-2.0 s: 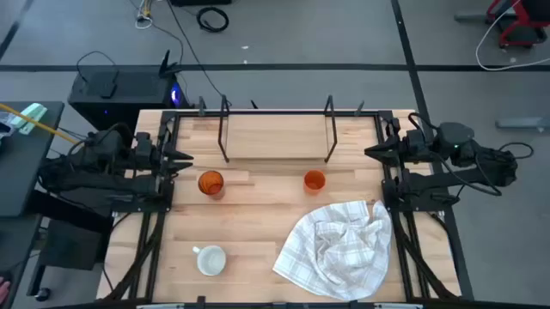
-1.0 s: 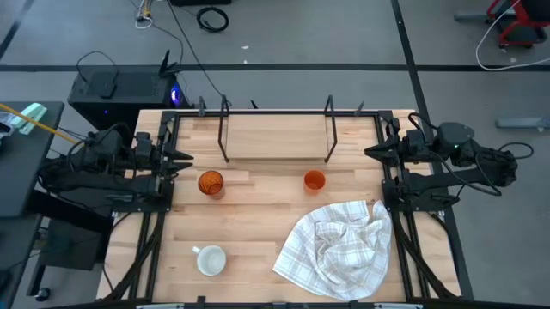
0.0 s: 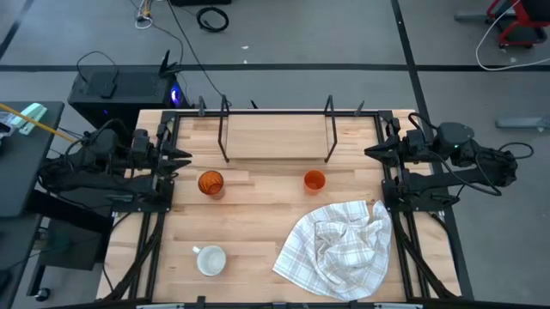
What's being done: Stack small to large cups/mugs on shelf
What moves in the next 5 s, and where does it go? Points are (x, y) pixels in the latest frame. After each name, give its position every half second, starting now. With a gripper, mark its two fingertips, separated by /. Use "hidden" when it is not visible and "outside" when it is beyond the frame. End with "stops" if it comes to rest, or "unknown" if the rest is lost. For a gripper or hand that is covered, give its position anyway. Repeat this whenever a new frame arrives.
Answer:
robot's left gripper: (193, 155)/(192, 161) (182, 144)/(180, 148) (205, 132)/(204, 137) (212, 130)/(212, 136) (216, 137)/(217, 144) (218, 143)/(219, 149) (218, 145)/(219, 151) (214, 155)/(216, 160) (196, 166)/(200, 169) (194, 175)/(198, 177) (197, 176)/(201, 179)
robot's right gripper: (364, 153)/(363, 151) (364, 152)/(364, 150) (378, 134)/(377, 132) (353, 137)/(352, 134) (342, 138)/(341, 131) (342, 154)/(344, 150) (351, 158)/(356, 155) (346, 165)/(351, 161) stops

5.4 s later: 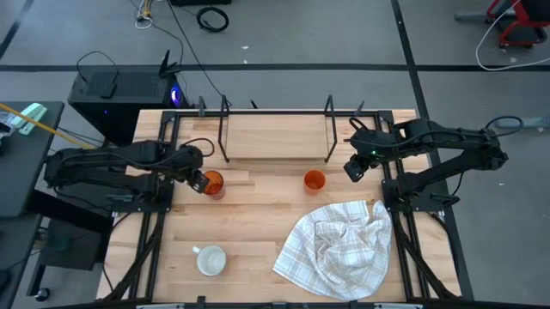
amber textured glass: (211, 185) (211, 185) (222, 180) (232, 175) (253, 175) (267, 179) (272, 181) stops
robot's left gripper: (198, 176)/(201, 179) (199, 178)/(203, 180) (206, 180)/(207, 180) (221, 168)/(222, 169) (248, 162)/(248, 163) (265, 169)/(265, 169) (270, 170)/(270, 171) (270, 170)/(271, 170) (272, 171)/(272, 172) (272, 166)/(275, 172) (241, 165)/(246, 173)

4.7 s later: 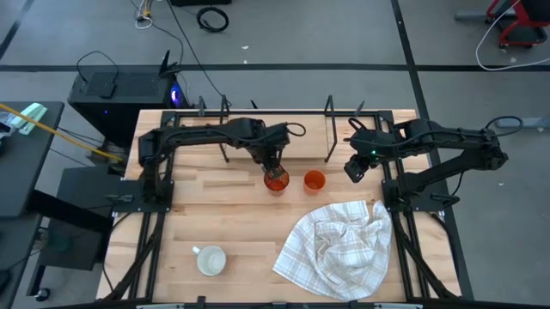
white mug: (210, 260) (210, 260) (210, 260) (210, 260) (210, 260) (212, 260) (214, 260) (216, 260) (223, 245) (233, 193) (233, 184)
robot's left gripper: (269, 161)/(274, 168) (226, 176)/(231, 184) (205, 220)/(211, 228) (191, 236)/(197, 243) (205, 244)/(207, 251) (207, 244)/(210, 250) (211, 245)/(213, 250) (214, 245)/(214, 246) (219, 227)/(219, 228) (225, 178)/(226, 178) (232, 176)/(233, 177)

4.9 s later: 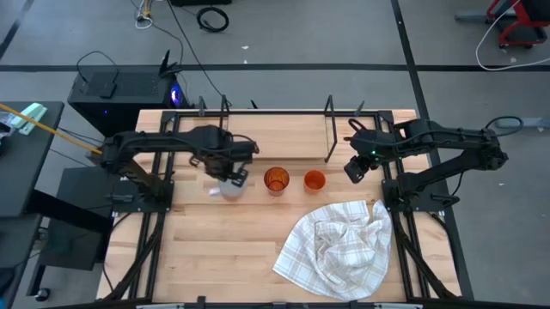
white mug: (231, 186) (242, 177) stops
robot's left gripper: (222, 177)/(223, 177) (232, 170)/(233, 170) (232, 172)/(233, 172) (231, 176)/(232, 176) (231, 175)/(233, 176) (229, 175)/(235, 176) (228, 179)/(233, 181) (216, 183)/(221, 186) stops
robot's right gripper: (346, 169)/(351, 164) (346, 169)/(350, 164) (346, 170)/(350, 164) (346, 170)/(350, 164) (346, 170)/(350, 164) (346, 170)/(350, 164) (337, 170)/(340, 164) (317, 167)/(320, 162) (317, 174)/(320, 169) stops

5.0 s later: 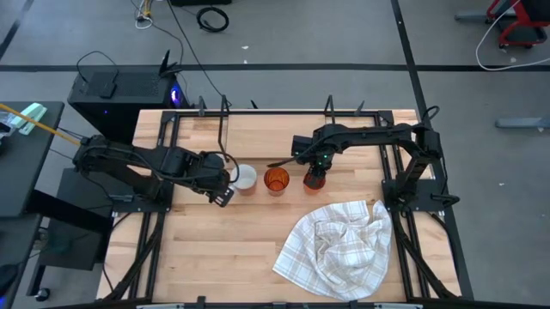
small orange cup: (315, 182) (312, 181) (317, 149) (320, 119) (315, 126) (312, 128) (310, 132) stops
robot's right gripper: (316, 176)/(318, 171) (315, 174)/(316, 174) (318, 140)/(318, 140) (328, 109)/(328, 109) (318, 115)/(318, 115) (310, 120)/(310, 120) (310, 123)/(310, 123) stops

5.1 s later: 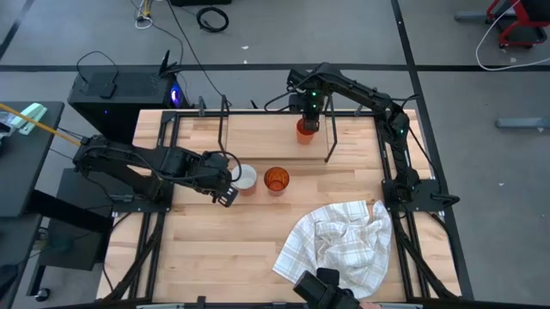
robot's left gripper: (223, 186)/(224, 187) (223, 186)/(224, 187) (223, 186)/(224, 187) (231, 185)/(232, 186) (236, 170)/(237, 171) (259, 164)/(259, 166) (270, 166)/(270, 168) (273, 169)/(274, 171) stops
robot's right gripper: (307, 123)/(307, 121) (307, 117)/(308, 113) (301, 114)/(302, 109) (316, 128)/(316, 123) (318, 128)/(318, 123) (320, 129)/(320, 124) (336, 131)/(337, 126) (353, 138)/(355, 133) (351, 145)/(352, 141) stops

